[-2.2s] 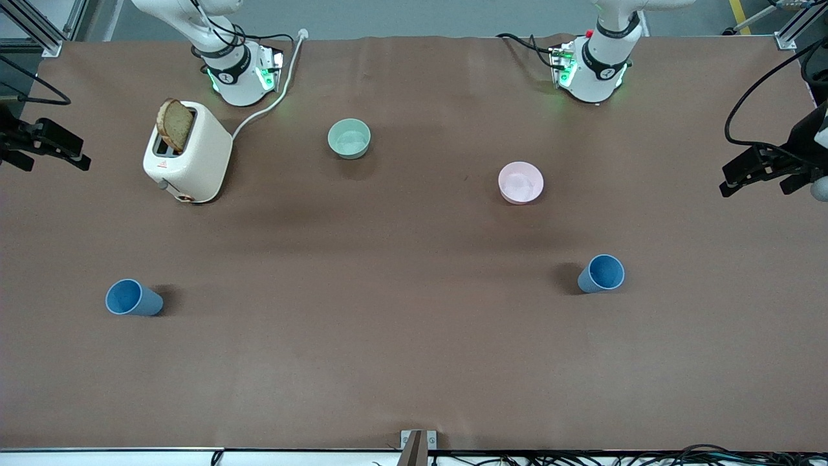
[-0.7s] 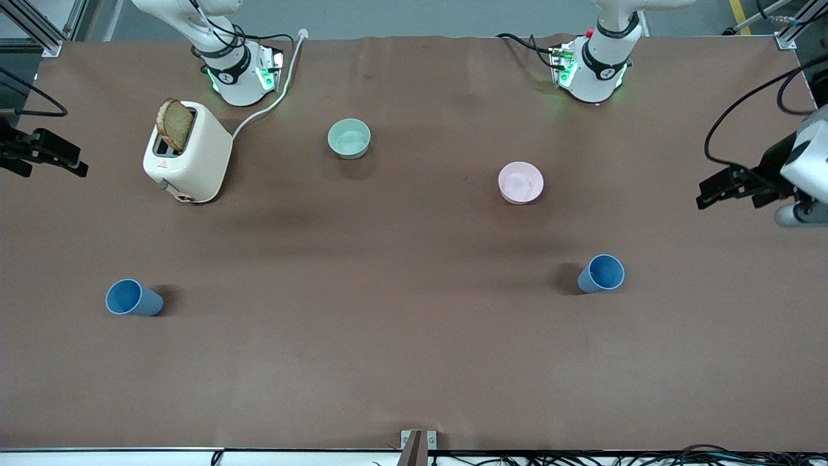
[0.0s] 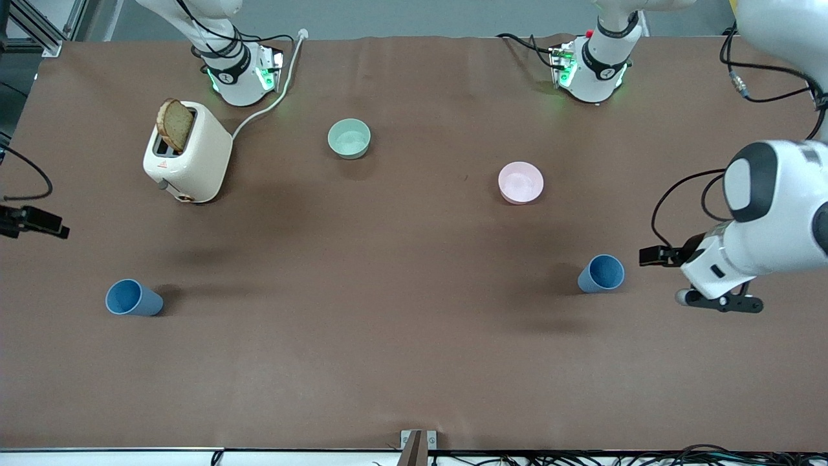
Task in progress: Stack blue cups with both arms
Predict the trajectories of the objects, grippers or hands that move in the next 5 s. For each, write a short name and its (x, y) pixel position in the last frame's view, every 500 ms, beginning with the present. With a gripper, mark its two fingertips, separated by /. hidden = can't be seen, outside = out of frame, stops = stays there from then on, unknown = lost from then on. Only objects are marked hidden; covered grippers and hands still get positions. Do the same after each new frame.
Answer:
blue cup: (133, 298) (133, 298) (133, 298) (133, 298) (130, 298) (123, 298) (111, 255) (99, 211) (88, 189) (91, 175) (147, 193)
blue cup: (602, 273) (602, 273) (601, 275) (601, 277) (600, 278) hidden hidden (401, 252) stops
robot's left gripper: (642, 262)/(684, 267) (607, 277)/(644, 282) (605, 277)/(638, 281) (615, 278)/(623, 279) (611, 286)/(613, 287) (476, 262)/(478, 263) (423, 251)/(424, 252) (410, 245)/(420, 255) (429, 231)/(463, 257) (594, 285)/(640, 291) (717, 263)/(769, 255)
robot's right gripper: (20, 234)/(66, 235) (57, 270)/(96, 272) (76, 292)/(112, 294) (91, 294)/(123, 297) (108, 298)/(112, 299) (102, 298)/(104, 298) (74, 264)/(76, 264) (74, 203)/(77, 203) (59, 164)/(62, 164) (53, 169)/(56, 170) (94, 182)/(96, 183)

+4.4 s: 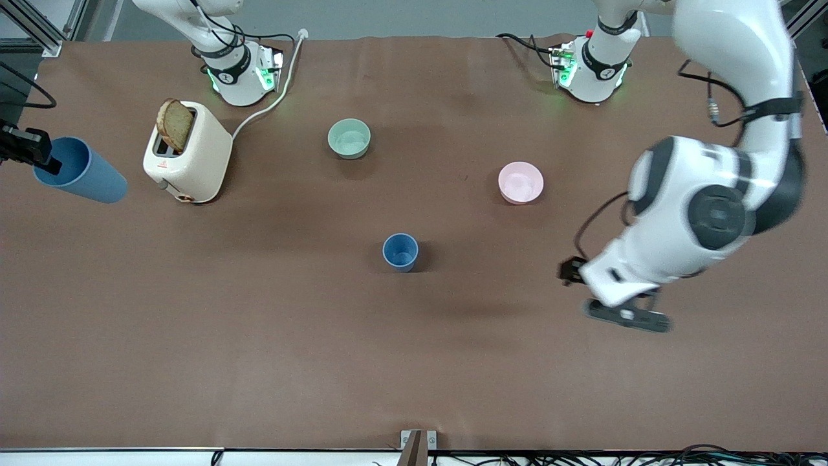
blue cup: (80, 171) (136, 189) (198, 206) (271, 220) (344, 234) (382, 240) (391, 238) (399, 237) (400, 243) (400, 249) (400, 250)
robot's left gripper: (568, 281)/(613, 291) (686, 270)/(738, 265) (765, 239)/(821, 231) (736, 219)/(792, 214) (731, 215)/(785, 211) (732, 209)/(786, 205) (732, 208)/(786, 204) (738, 206)/(795, 202) (734, 200)/(790, 196) stops
robot's right gripper: (54, 168)/(57, 168) (76, 178)/(79, 178) (190, 211)/(192, 211) (292, 233)/(294, 233) (350, 239)/(352, 239) (366, 244)/(368, 244) (372, 242)/(374, 242) (380, 235)/(382, 235) (369, 234)/(389, 237) (298, 245)/(335, 256) (88, 226)/(131, 242)

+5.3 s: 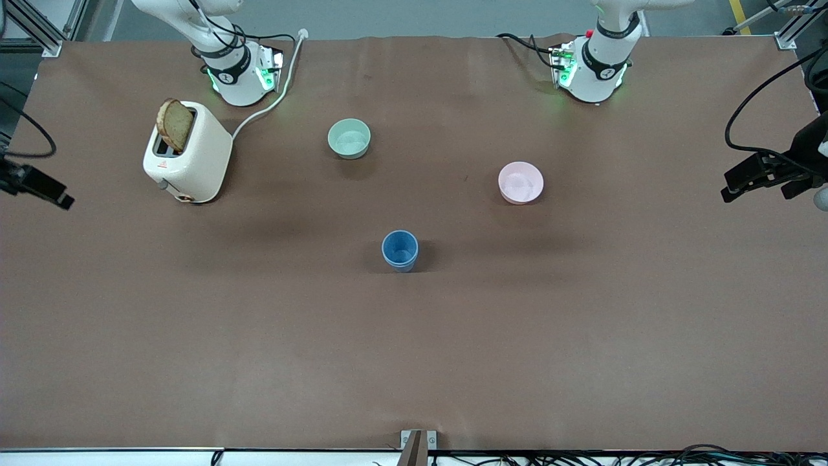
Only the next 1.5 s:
robot's right gripper: (21, 192)/(69, 205) (16, 140)/(72, 146) (16, 137)/(73, 138) (17, 137)/(73, 137)

